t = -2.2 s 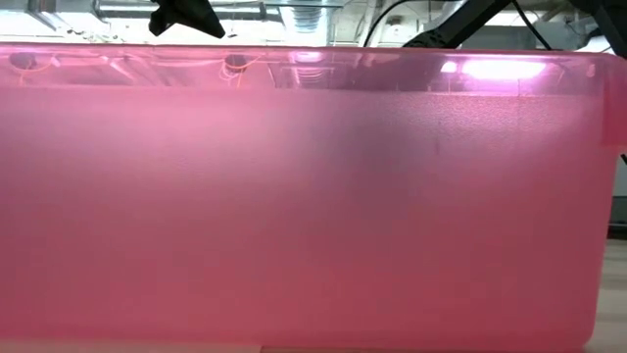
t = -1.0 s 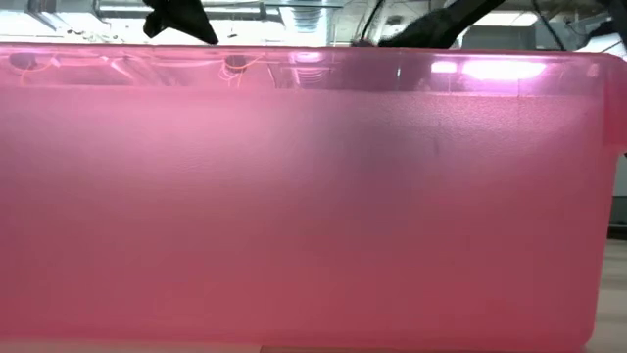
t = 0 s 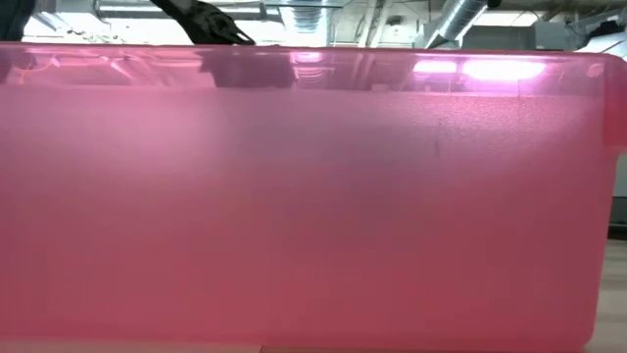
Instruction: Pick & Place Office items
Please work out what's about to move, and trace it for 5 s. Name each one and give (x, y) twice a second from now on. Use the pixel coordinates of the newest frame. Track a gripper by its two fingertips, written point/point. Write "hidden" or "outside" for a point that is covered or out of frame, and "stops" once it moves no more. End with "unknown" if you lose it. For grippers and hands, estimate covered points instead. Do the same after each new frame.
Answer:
left gripper: (269, 201)/(313, 196) (284, 235)/(328, 230) (289, 235)/(320, 232) (294, 235)/(312, 233) (294, 181)/(312, 179) (240, 186)/(265, 184) (269, 230)/(309, 227) (279, 235)/(313, 233) (286, 237)/(317, 235) (287, 238)/(316, 237) (283, 241)/(313, 239)

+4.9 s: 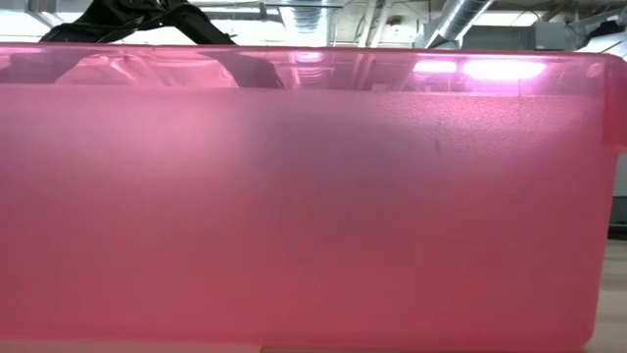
left gripper: (284, 240)/(313, 238) (279, 242)/(309, 240) (270, 244)/(299, 242) (263, 245)/(292, 243) (265, 245)/(292, 243) (270, 244)/(294, 242) (273, 242)/(294, 240) (266, 235)/(288, 233) (261, 227)/(285, 225) (268, 235)/(290, 233) (274, 240)/(290, 238)

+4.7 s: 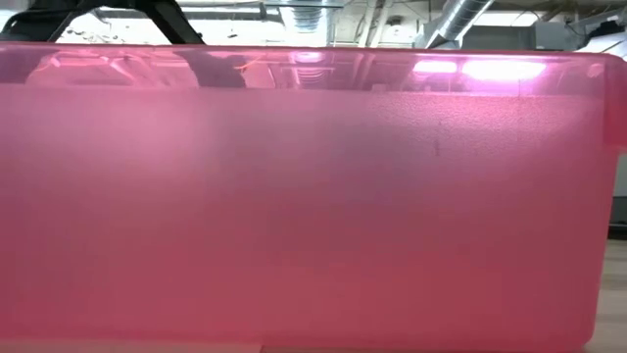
left gripper: (272, 240)/(292, 238) (274, 240)/(288, 238) (289, 176)/(304, 175) (348, 201)/(362, 199) (351, 211)/(369, 209) (330, 199)/(364, 196) (276, 162)/(312, 159) (265, 203)/(302, 201) (267, 216)/(295, 213) (268, 228)/(288, 226) (279, 214)/(294, 212)

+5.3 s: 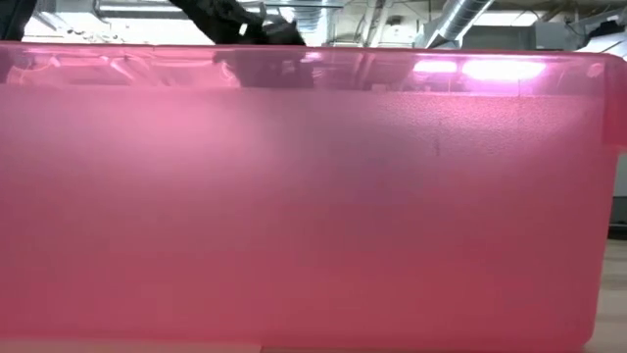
left gripper: (294, 181)/(309, 179) (339, 205)/(354, 203) (344, 218)/(366, 216) (309, 209)/(344, 207) (235, 188)/(273, 186) (178, 180)/(218, 178) (185, 217)/(224, 215) (196, 238)/(227, 236) (220, 226)/(235, 224) (318, 186)/(333, 184) (323, 221)/(343, 219)

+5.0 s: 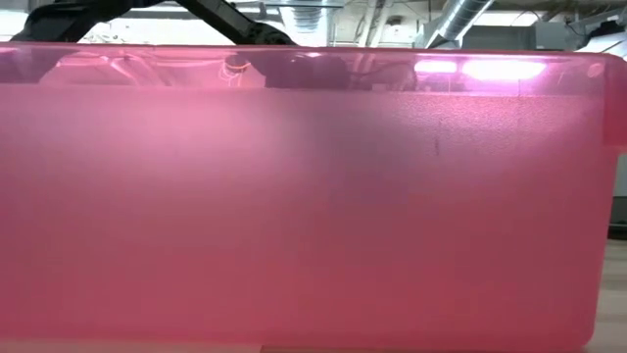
left gripper: (323, 221)/(343, 219) (318, 181)/(353, 178) (290, 153)/(322, 149) (261, 124)/(291, 120) (253, 145)/(291, 140) (264, 189)/(309, 184) (276, 217)/(320, 212) (279, 218)/(323, 213) (283, 210)/(322, 206) (292, 222)/(320, 218) (298, 226)/(317, 223)

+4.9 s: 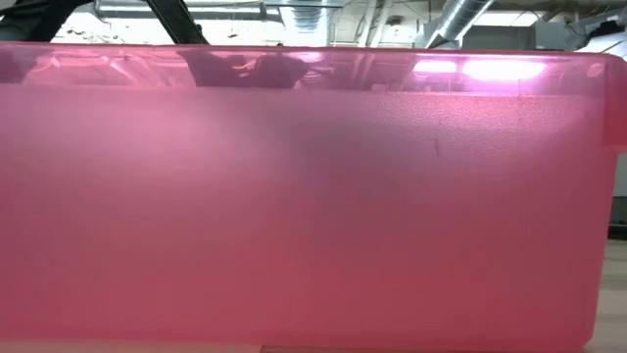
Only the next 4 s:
left gripper: (299, 230)/(318, 227) (293, 199)/(312, 196) (254, 160)/(275, 157) (124, 155)/(149, 153) (10, 152)/(34, 149) outside outside outside (59, 127)/(103, 126)

